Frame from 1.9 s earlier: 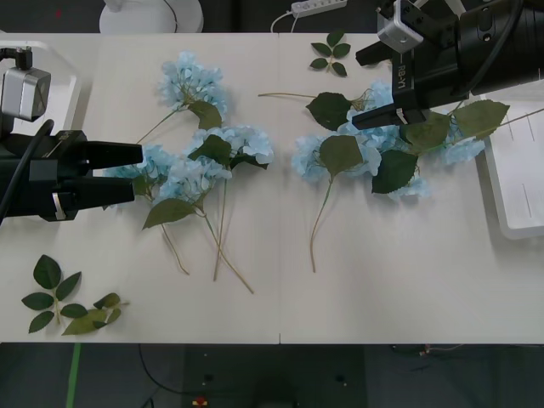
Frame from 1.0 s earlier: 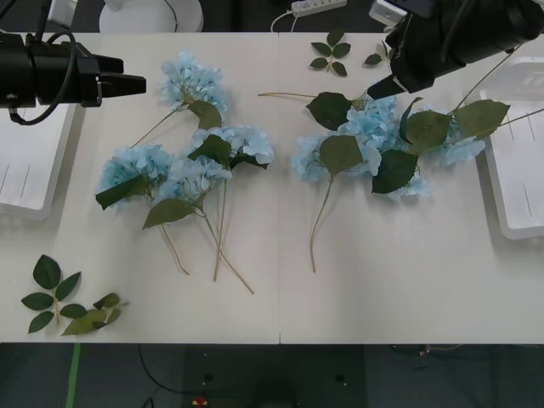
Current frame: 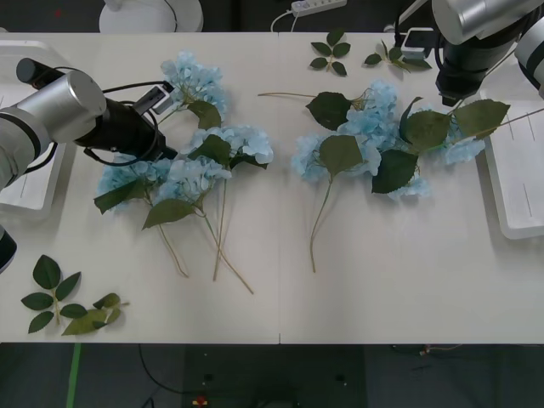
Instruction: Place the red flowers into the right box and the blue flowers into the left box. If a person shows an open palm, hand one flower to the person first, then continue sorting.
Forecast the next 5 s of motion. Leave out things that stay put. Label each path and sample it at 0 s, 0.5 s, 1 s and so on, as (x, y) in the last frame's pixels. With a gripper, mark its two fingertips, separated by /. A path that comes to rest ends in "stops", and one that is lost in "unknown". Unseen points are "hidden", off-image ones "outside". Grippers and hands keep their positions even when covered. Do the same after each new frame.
blue hydrangea flower: (187, 95) (187, 95) (187, 95) (189, 96) (188, 94) (169, 85) (86, 50) (22, 65) (16, 106) (20, 115) (20, 116)
blue hydrangea flower: (459, 123) (460, 125) (461, 128) (460, 134) (456, 138) (441, 125) (429, 60) (405, 24) (331, 20) (195, 19) (150, 19)
robot's left gripper: (173, 151)/(147, 125) (175, 146)/(142, 131) (175, 149)/(141, 134) (172, 148)/(142, 135) (158, 142)/(157, 142) (159, 140)/(159, 140) (91, 100)/(91, 100) outside outside outside (57, 179)/(30, 166)
robot's right gripper: (449, 98)/(469, 52) (468, 120)/(485, 74) (477, 132)/(488, 87) (493, 142)/(501, 108) (497, 131)/(497, 130) (459, 123)/(459, 122) (488, 77)/(489, 76) outside outside (189, 13)/(190, 12) (155, 31)/(157, 30)

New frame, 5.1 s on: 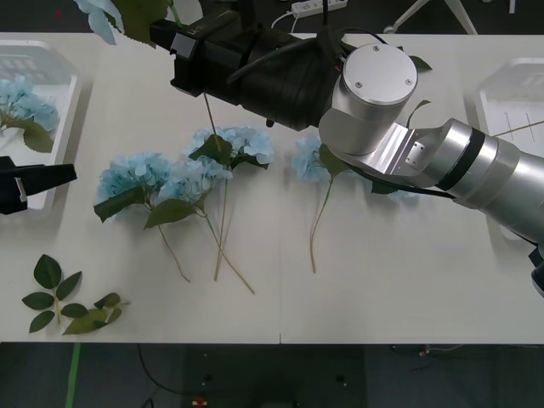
blue hydrangea flower: (146, 19) (142, 20) (138, 20) (137, 19) (136, 10) hidden hidden hidden hidden (7, 136) (7, 136)
robot's left gripper: (69, 175)/(45, 171) (198, 137)/(174, 140) (241, 109)/(213, 116) (236, 108)/(225, 110) (235, 109)/(235, 109) (231, 106)/(231, 106) (90, 96)/(89, 96) outside outside outside outside
robot's right gripper: (155, 31)/(156, 30) (150, 33)/(151, 32) (146, 33)/(148, 33) (146, 34)/(148, 33) (148, 35)/(155, 31) (135, 46)/(182, 20) (185, 39)/(227, 14) (269, 80)/(297, 48) (360, 114)/(384, 84) (411, 140)/(436, 102) (449, 170)/(462, 129)

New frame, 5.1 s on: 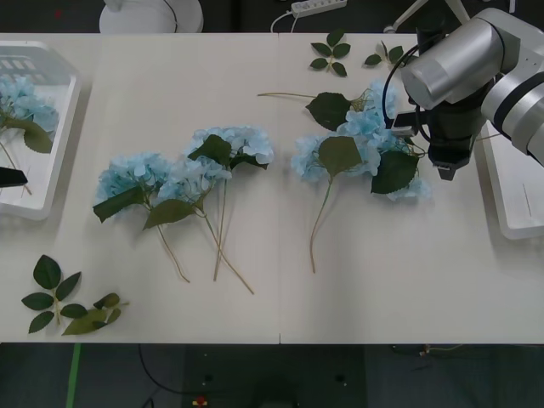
blue hydrangea flower: (139, 198) (139, 198) (139, 198) (139, 198) (141, 197) (140, 195) (88, 164) hidden hidden hidden (3, 158)
blue hydrangea flower: (418, 153) (418, 153) (418, 155) (419, 143) (417, 91) (388, 29) (317, 19) (255, 17) (213, 17) (196, 17) (196, 17)
robot's left gripper: (16, 179)/outside (106, 265)/(55, 273) (140, 234)/(95, 247) (176, 220)/(133, 231) (176, 214)/(137, 224) (153, 209)/(149, 210) (91, 192)/(90, 193) outside outside outside (10, 160)/outside
robot's right gripper: (447, 174)/(459, 133) (446, 185)/(455, 144) (452, 174)/(455, 160) (446, 164)/(447, 163) (464, 127)/(465, 126) (378, 54)/(379, 53) outside (204, 13)/(205, 12) (154, 26)/(156, 26) (149, 25)/(150, 25) (149, 25)/(151, 25)

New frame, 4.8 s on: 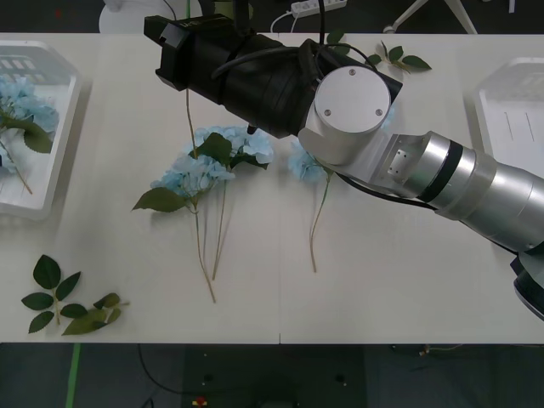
blue hydrangea flower: (196, 17) (196, 17) (196, 17) (196, 17) (196, 17) (196, 18) (190, 18) (141, 18) (26, 30) hidden hidden
robot's left gripper: outside (73, 167)/(27, 163) (175, 171)/(132, 159) (204, 112)/(166, 116) (227, 104)/(198, 123) (217, 108)/(207, 115) (214, 111)/(214, 112) (205, 111)/(205, 111) outside outside outside
robot's right gripper: (149, 25)/(151, 25) (149, 25)/(151, 25) (149, 27)/(150, 27) (149, 27)/(150, 27) (149, 27)/(150, 27) (149, 27)/(150, 27) (147, 30)/(152, 29) (121, 35)/(173, 25) (144, 53)/(191, 40) (246, 124)/(275, 109) (332, 167)/(373, 152)

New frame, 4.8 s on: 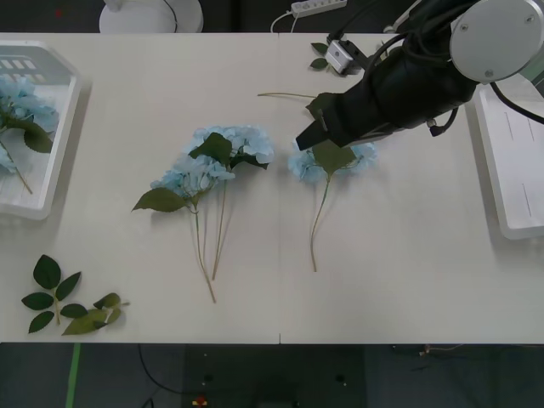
blue hydrangea flower: (187, 205) (187, 205) (187, 205) (187, 205) (187, 205) (187, 205) (187, 205) (183, 204) (178, 203) (53, 136) hidden
blue hydrangea flower: (329, 177) (329, 177) (329, 177) (329, 178) (330, 181) (329, 182) (327, 183) (339, 156) (354, 122) (323, 47) (260, 15)
robot's left gripper: outside outside (0, 147)/outside (112, 198)/(70, 216) (181, 218)/(136, 228) (206, 221)/(162, 222) (207, 228)/(164, 226) (208, 222)/(176, 218) (184, 216)/(183, 216) (68, 164)/(67, 164) outside
robot's right gripper: (299, 144)/(338, 136) (320, 171)/(366, 159) (310, 191)/(355, 185) (305, 194)/(347, 191) (299, 197)/(341, 194) (311, 203)/(340, 201) (326, 196)/(327, 196) (332, 197)/(333, 197) (363, 145)/(364, 145) (321, 73)/(321, 73) (253, 27)/(254, 27)

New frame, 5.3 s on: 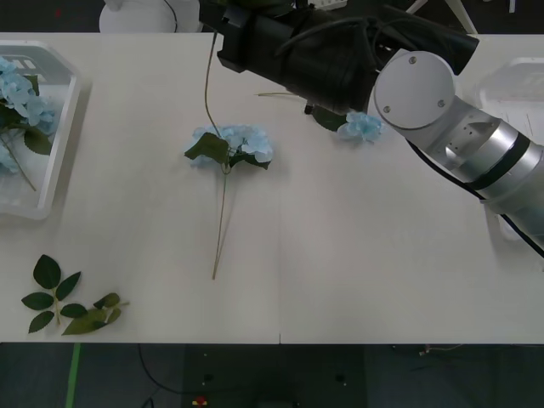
blue hydrangea flower: (225, 10) (202, 10) (180, 15) (179, 15) (177, 16) (177, 17) (177, 18) (178, 19) (180, 19) (176, 19) (165, 26)
robot's left gripper: outside outside outside (12, 130)/outside (78, 213)/(40, 188) (138, 164)/(115, 142) (196, 123)/(172, 110) (245, 113)/(215, 105) (234, 109)/(223, 106) (228, 108)/(228, 108) (228, 108)/(228, 108)
robot's right gripper: (207, 10)/(208, 10) (179, 9)/(181, 8) (171, 20)/(172, 20) (168, 19)/(169, 18) (166, 21)/(167, 21) (164, 26)/(165, 26) (169, 28)/(170, 27) (169, 28)/(170, 27) (170, 28)/(171, 27) (170, 27)/(171, 27) (151, 25)/(190, 21)

